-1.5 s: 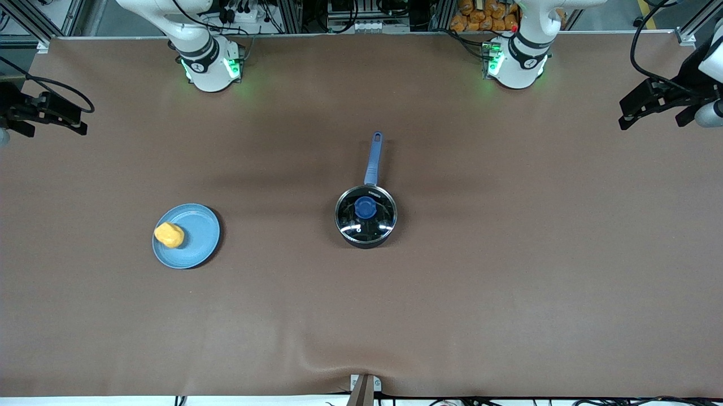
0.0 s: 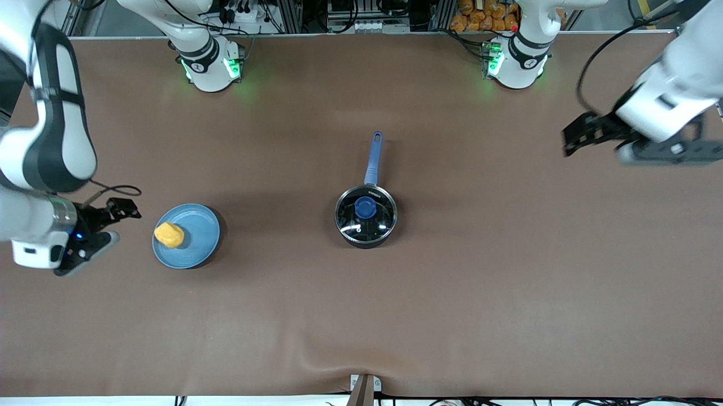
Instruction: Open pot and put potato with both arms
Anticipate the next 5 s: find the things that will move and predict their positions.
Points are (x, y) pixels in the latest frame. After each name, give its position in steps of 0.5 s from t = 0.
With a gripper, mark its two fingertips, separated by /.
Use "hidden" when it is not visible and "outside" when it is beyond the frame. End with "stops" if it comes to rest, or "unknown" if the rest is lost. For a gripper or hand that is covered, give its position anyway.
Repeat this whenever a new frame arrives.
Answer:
yellow potato: (169, 235) (169, 235) (170, 235) (170, 235) (172, 237) (180, 243) (195, 246) (233, 244) (259, 241) (293, 235) (335, 220)
glass lid with blue knob: (366, 213) (366, 213) (366, 213) (366, 213) (366, 213) (366, 213) (366, 213) (366, 213) (364, 211) (424, 210) (515, 219)
robot's left gripper: (569, 152)/(617, 152) (453, 185)/(494, 184) (387, 192)/(425, 194) (355, 198)/(388, 203) (346, 202)/(378, 205) (348, 204)/(378, 205) (353, 209)/(382, 209) (355, 209)/(375, 208) (353, 205)/(374, 205) (407, 198)/(432, 196) (507, 213)/(534, 213)
robot's right gripper: (106, 237)/(137, 214) (140, 253)/(161, 229) (152, 259)/(171, 234) (159, 251)/(176, 227) (162, 246)/(177, 225) (165, 247)/(176, 231) (190, 254)/(202, 239) (230, 249)/(243, 235) (252, 245)/(266, 232) (282, 238)/(298, 226) (327, 224)/(344, 212)

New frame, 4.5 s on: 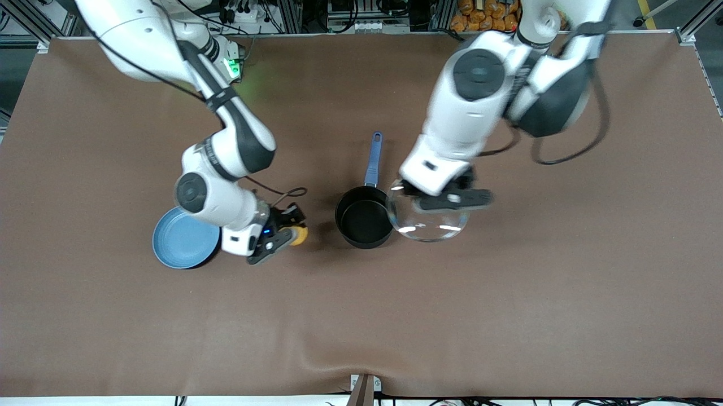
yellow potato: (295, 235) (338, 219) (362, 211) (367, 211) (368, 214) (366, 218) (367, 215) stops
glass lid with blue knob: (428, 210) (520, 220) (544, 230) (539, 229) (532, 227) stops
robot's left gripper: (413, 199)/(439, 197) (512, 214)/(539, 214) (543, 227)/(566, 226) (528, 225)/(549, 224) (529, 223)/(547, 221) (533, 230)/(563, 226) (581, 214)/(623, 210) (612, 187)/(660, 181) (630, 167)/(680, 160) (626, 151)/(678, 145) (615, 129)/(666, 123)
robot's right gripper: (285, 237)/(301, 225) (329, 223)/(346, 211) (354, 214)/(369, 202) (361, 215)/(376, 205) (361, 218)/(376, 208) (356, 225)/(380, 209) (342, 231)/(370, 215) (261, 219)/(297, 207) (159, 199)/(200, 195) (76, 178)/(120, 177) (49, 157)/(95, 157)

